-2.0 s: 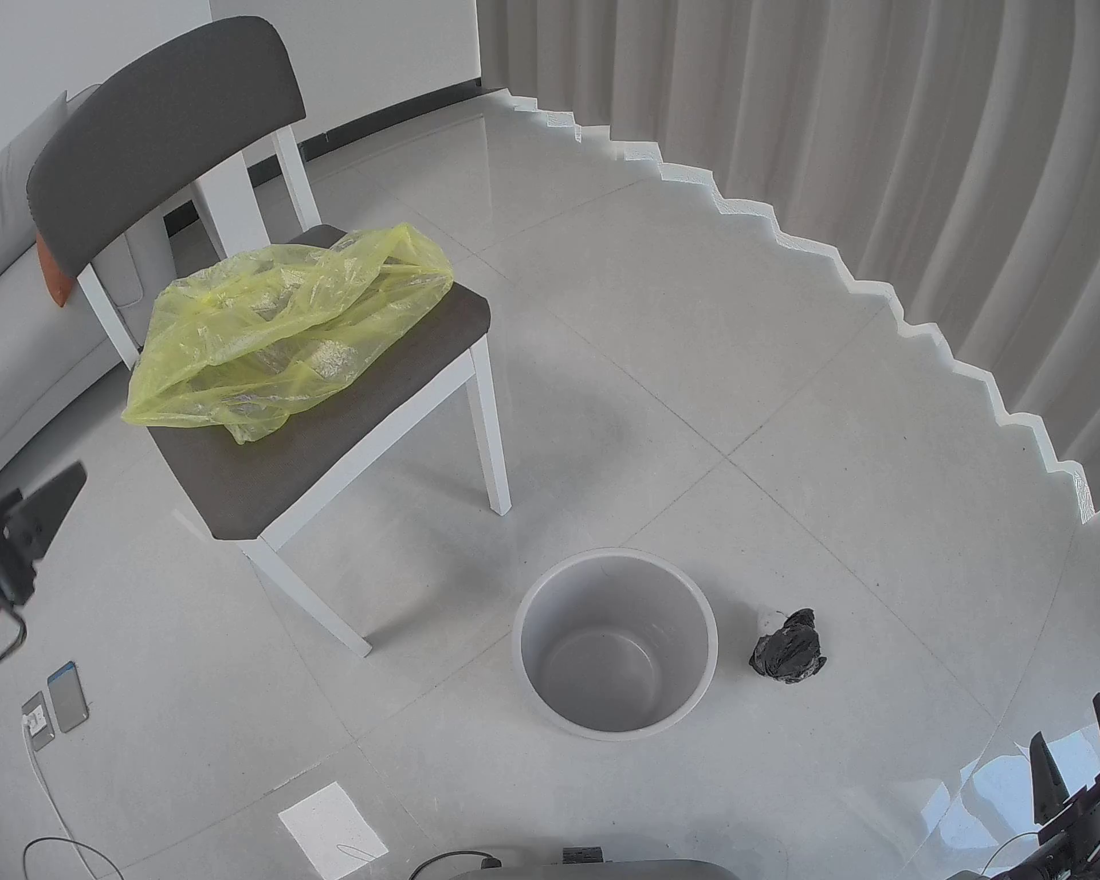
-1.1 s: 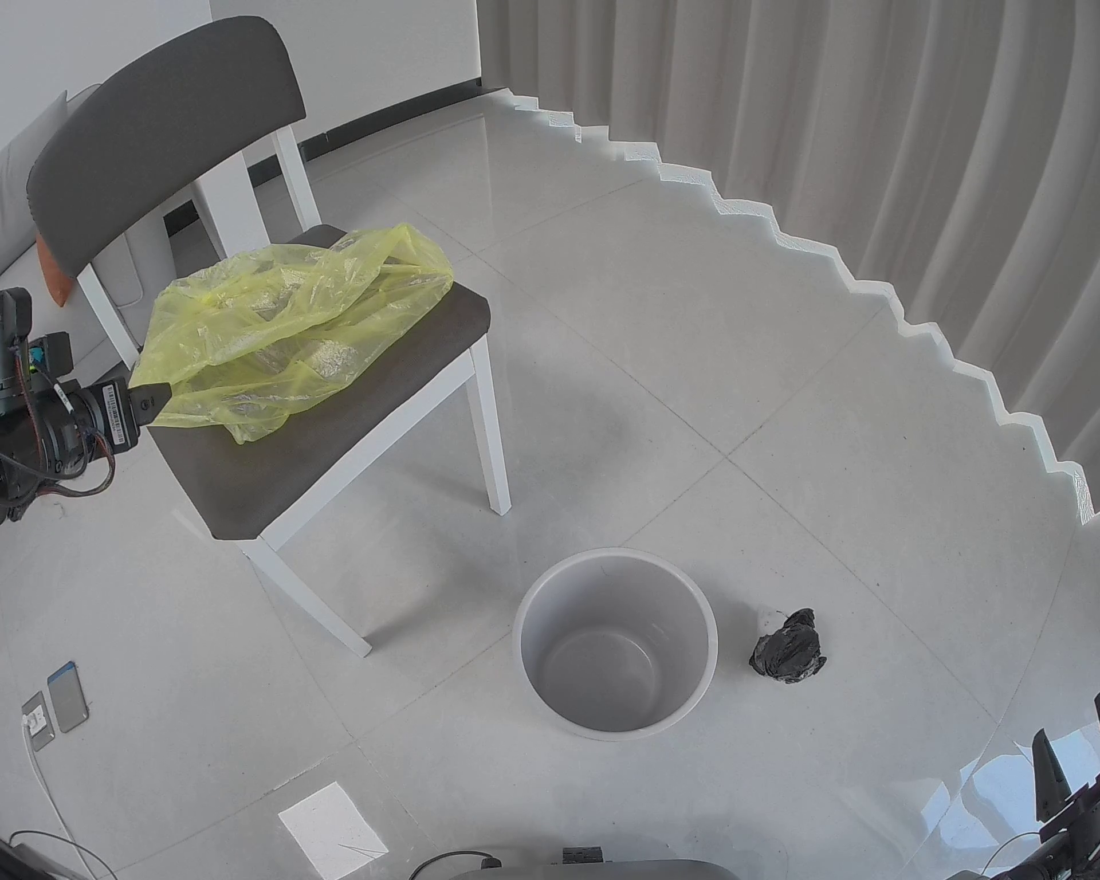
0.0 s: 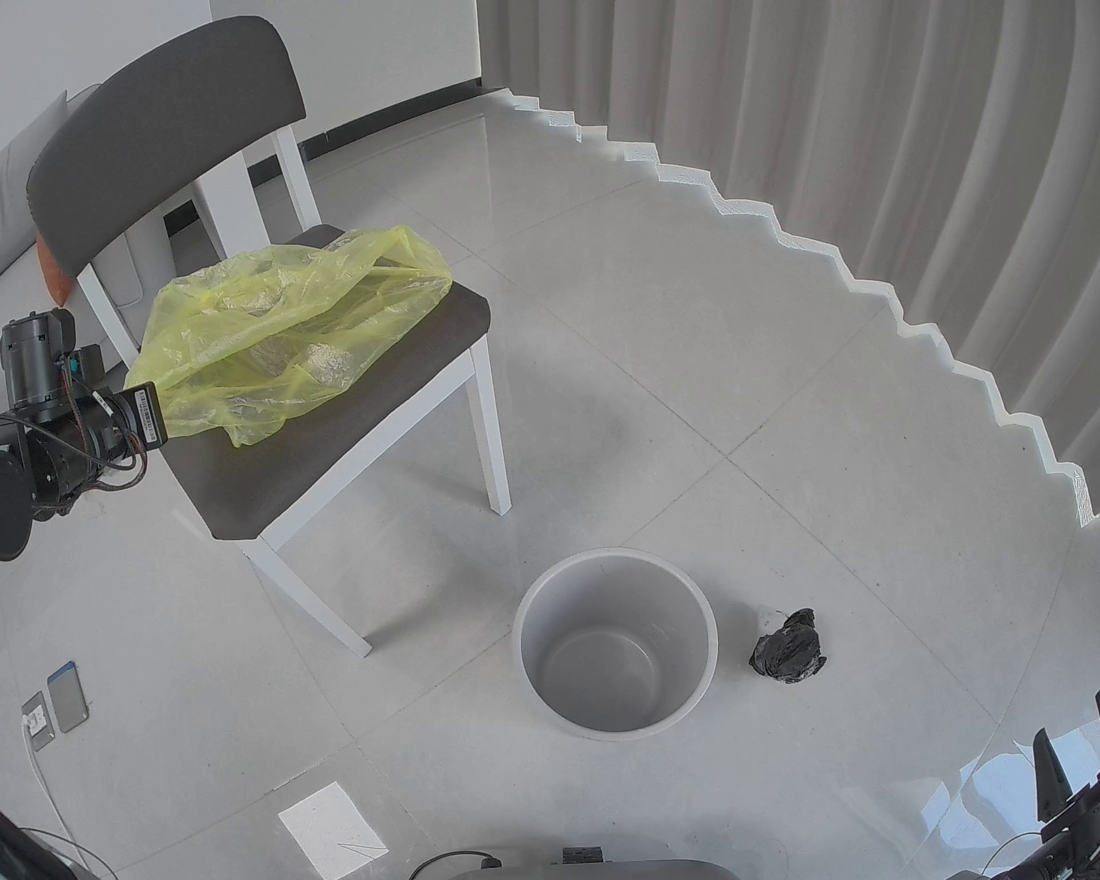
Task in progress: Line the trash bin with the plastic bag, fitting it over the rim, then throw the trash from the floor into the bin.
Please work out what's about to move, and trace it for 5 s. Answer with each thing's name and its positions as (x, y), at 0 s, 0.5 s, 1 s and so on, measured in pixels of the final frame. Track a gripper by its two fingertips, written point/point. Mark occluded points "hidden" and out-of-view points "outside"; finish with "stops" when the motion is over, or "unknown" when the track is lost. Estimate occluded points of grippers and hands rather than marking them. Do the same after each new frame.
yellow plastic bag: (287, 333) (304, 321) (301, 371) (380, 394) (459, 416) (538, 438) (555, 440) (568, 426) (567, 410) (610, 454) (644, 513)
robot's left gripper: (148, 411)/(152, 410) (171, 311)/(176, 310) (171, 271)/(175, 278) (193, 228)/(194, 239) (328, 271)/(330, 282) (376, 300)/(379, 313) (388, 298)/(391, 310) (399, 226)/(404, 237) (425, 201)/(432, 211) (413, 292)/(421, 297) (463, 477)/(470, 480)
robot's right gripper: (1044, 729)/(1099, 694) outside outside (997, 269)/(1041, 274) (913, 263)/(961, 269) (831, 314)/(876, 317) (814, 450)/(854, 436) (806, 484)/(846, 462) (814, 493)/(817, 491) (830, 453)/(832, 453) (819, 461)/(822, 460)

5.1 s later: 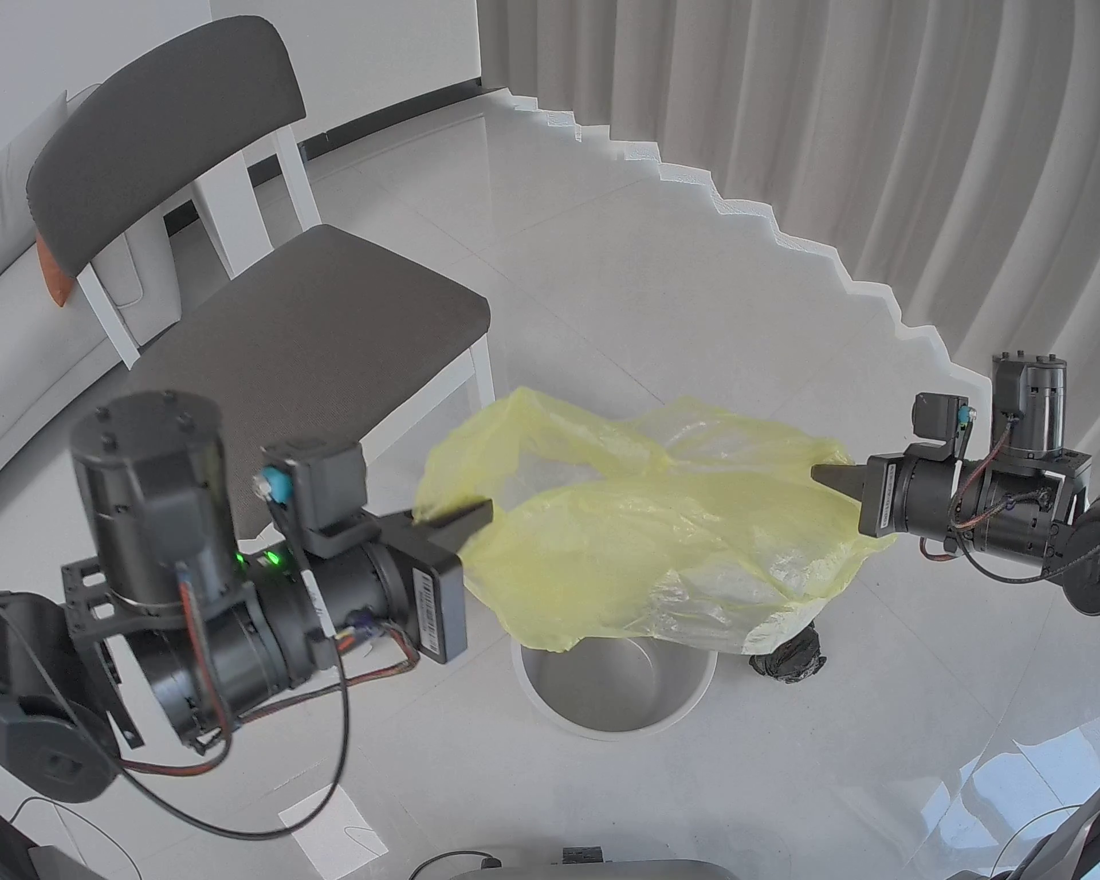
yellow plastic bag: (650, 524) (691, 572) (667, 607) (629, 627) (619, 650) (625, 653) stops
robot's left gripper: (483, 511)/(489, 514) (561, 589)/(567, 591) (544, 629)/(548, 631) (506, 675)/(511, 676) (504, 699)/(509, 701) (512, 705)/(516, 707) (507, 706)/(511, 707) (521, 675)/(525, 677) (500, 704)/(505, 706) (508, 694)/(512, 696) (514, 700)/(518, 702)
robot's right gripper: (815, 470)/(818, 470) (800, 493)/(803, 493) (772, 533)/(774, 532) (735, 544)/(737, 544) (721, 582)/(723, 582) (724, 585)/(726, 585) (737, 587)/(739, 587) (736, 583)/(738, 583) (728, 594)/(731, 593) (726, 587)/(780, 574) (735, 555)/(791, 534)

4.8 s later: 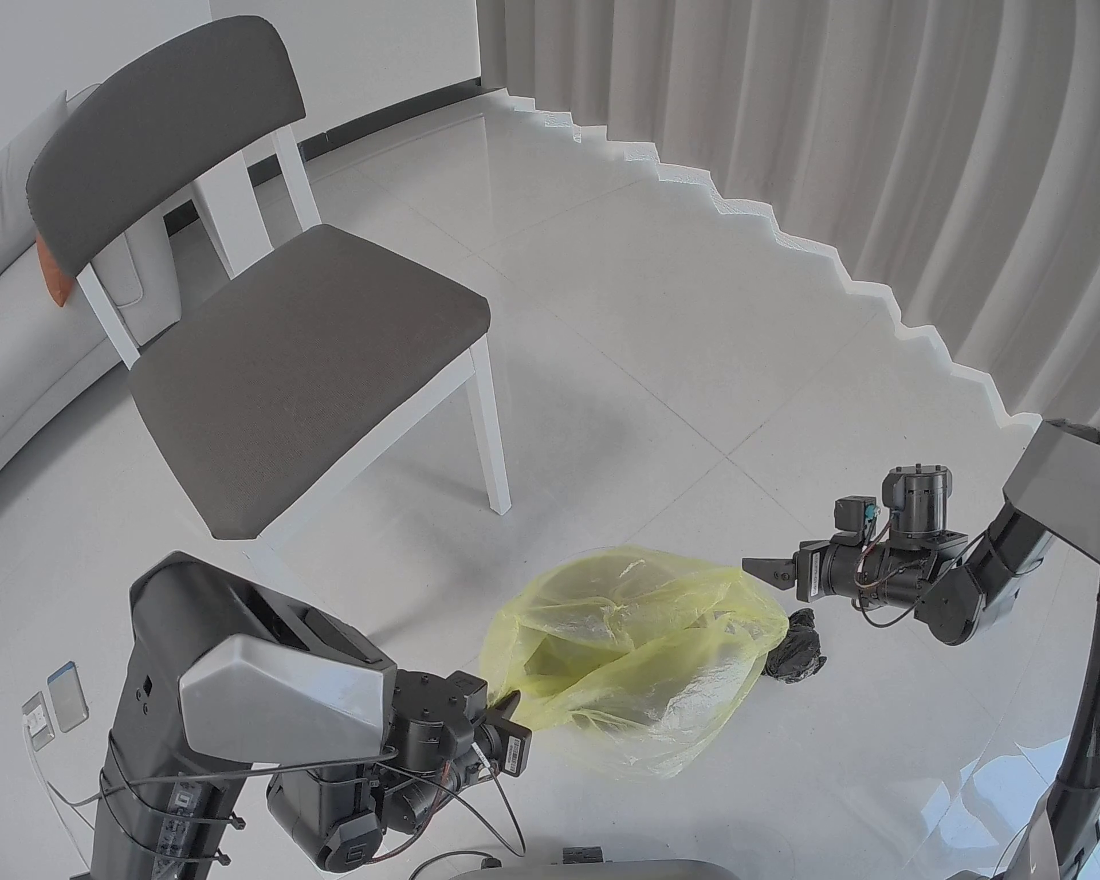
robot's left gripper: (513, 695)/(518, 697) (512, 705)/(516, 707) (471, 691)/(553, 724) (458, 674)/(544, 702) (442, 659)/(532, 684) (440, 652)/(530, 675) (434, 649)/(524, 669) (426, 649)/(516, 668) (423, 654)/(514, 671) stops
robot's right gripper: (745, 561)/(800, 547) (692, 575)/(751, 535) (676, 606)/(728, 535) (627, 634)/(673, 555) (601, 640)/(641, 563) (591, 639)/(618, 584) (603, 581)/(605, 577) (588, 519)/(590, 515) (589, 527)/(591, 523) (563, 549)/(604, 486) (624, 523)/(683, 471)

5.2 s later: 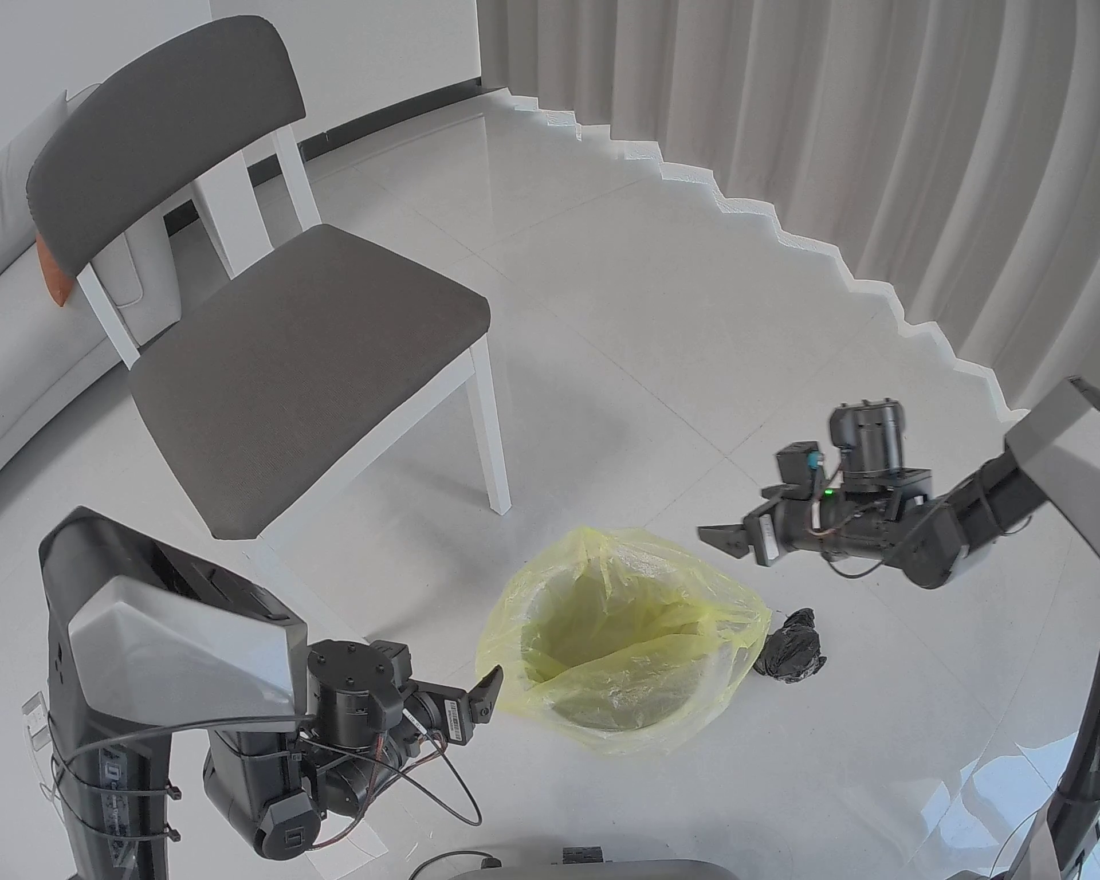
robot's left gripper: (412, 659)/(499, 675) (408, 672)/(489, 686) (409, 670)/(489, 683) (414, 665)/(494, 675) (435, 667)/(501, 674) (483, 669)/(487, 670) (486, 676)/(490, 676) (482, 683)/(486, 683) (472, 671)/(475, 672) (469, 669)/(473, 670) (443, 673)/(499, 682)
robot's right gripper: (701, 526)/(763, 492) (796, 582)/(848, 565) (745, 608)/(797, 585) (760, 613)/(764, 611) (761, 617)/(763, 616) (760, 609)/(763, 608) (745, 636)/(747, 635) (740, 633)/(742, 632) (754, 626)/(758, 625) (749, 607)/(798, 595) (668, 642)/(720, 598)

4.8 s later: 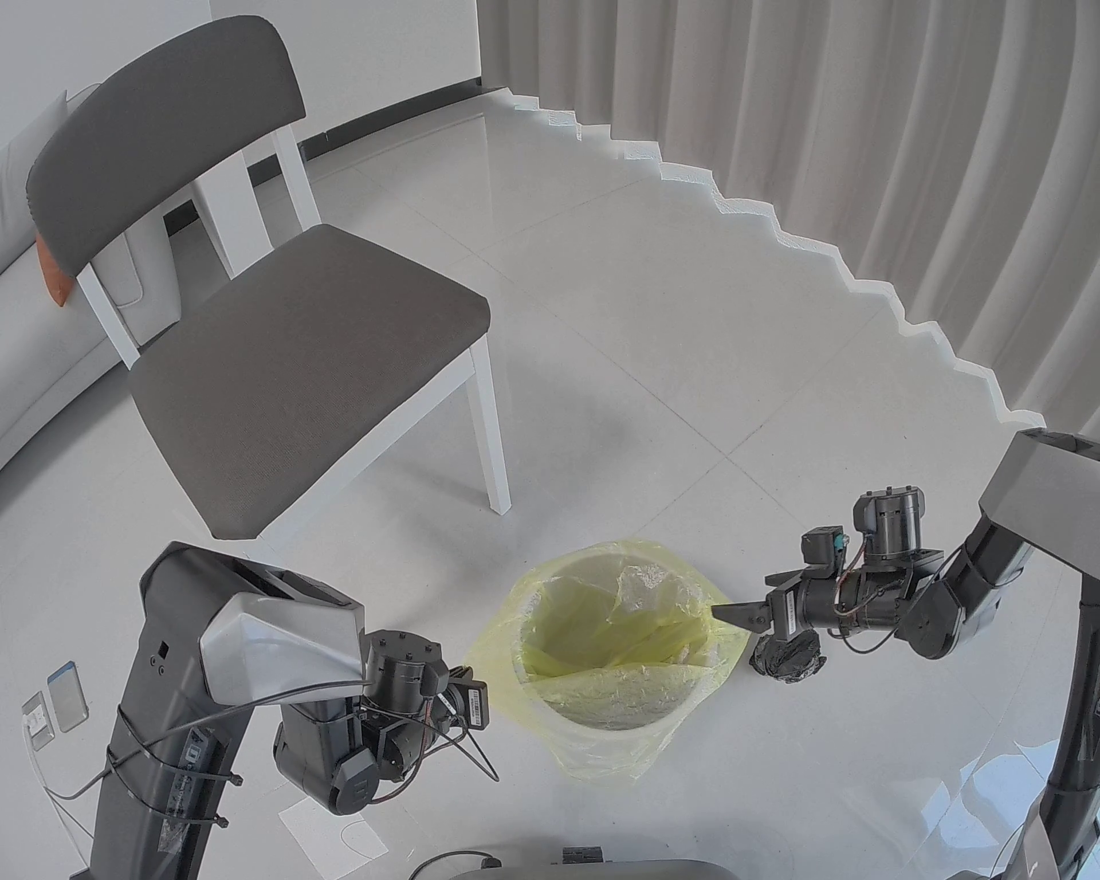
robot's left gripper: (467, 674)/(471, 674) (424, 655)/(499, 664) (404, 627)/(479, 631) (409, 640)/(484, 646) (406, 634)/(475, 622) (398, 635)/(466, 623) (412, 643)/(482, 637) (414, 638)/(484, 632) (418, 634)/(488, 631) stops
robot's right gripper: (717, 607)/(768, 581) (620, 676)/(674, 622) (607, 699)/(658, 647) (609, 698)/(658, 647) (604, 705)/(654, 653) (620, 701)/(622, 699) (615, 724)/(619, 719) (592, 734)/(641, 669) (716, 637)/(773, 587) (791, 619)/(845, 581) (748, 640)/(798, 600)

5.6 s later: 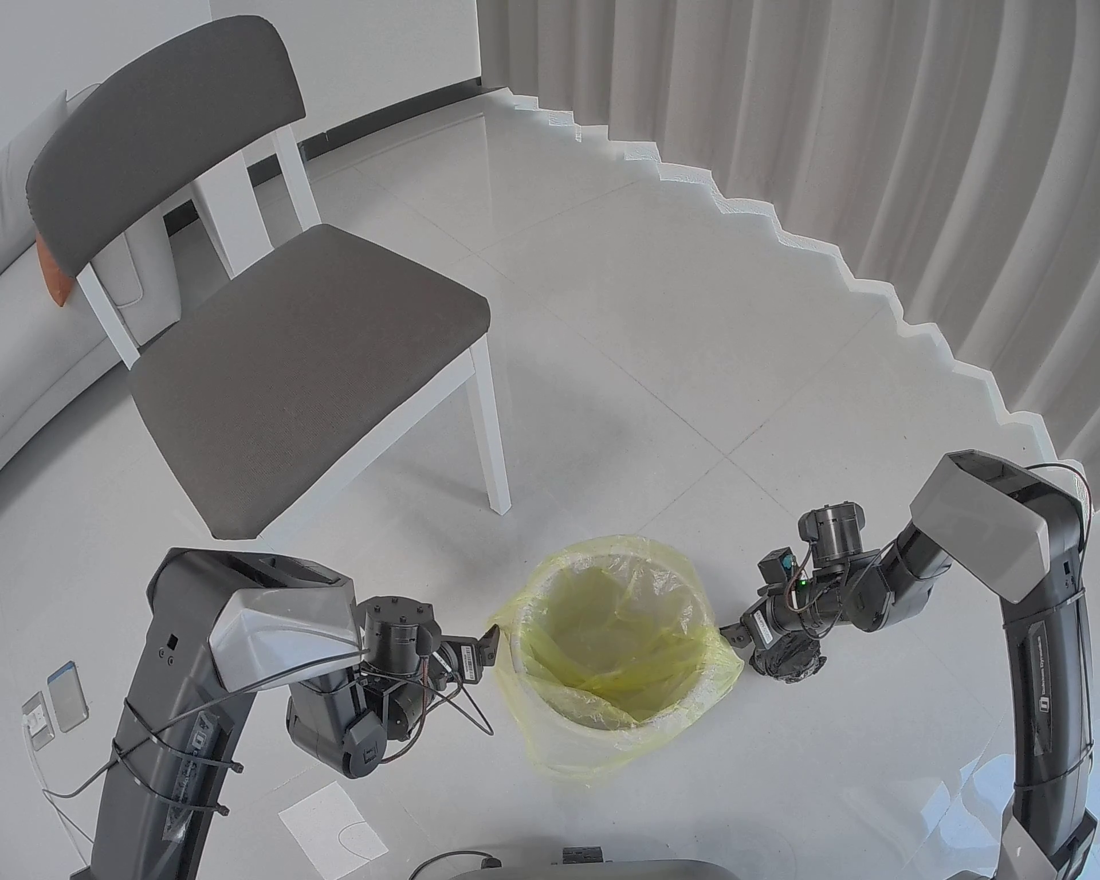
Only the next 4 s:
crumpled black trash: (787, 646) (787, 646) (787, 646) (787, 646) (787, 645) (786, 640) (746, 629) (696, 616) (646, 602)
robot's left gripper: (423, 627)/(496, 633) (419, 624)/(491, 627) (421, 628)/(493, 629) (411, 613)/(483, 611) (403, 621)/(475, 619) (404, 628)/(477, 625) (409, 619)/(483, 614) (401, 621)/(475, 615) (397, 609)/(474, 603)
robot's right gripper: (713, 631)/(760, 593) (778, 610)/(826, 578) (795, 619)/(842, 592) (787, 639)/(832, 615) (798, 628)/(808, 622) (807, 619)/(809, 618) (837, 549)/(839, 547) (769, 506)/(771, 503) (671, 551)/(673, 548)

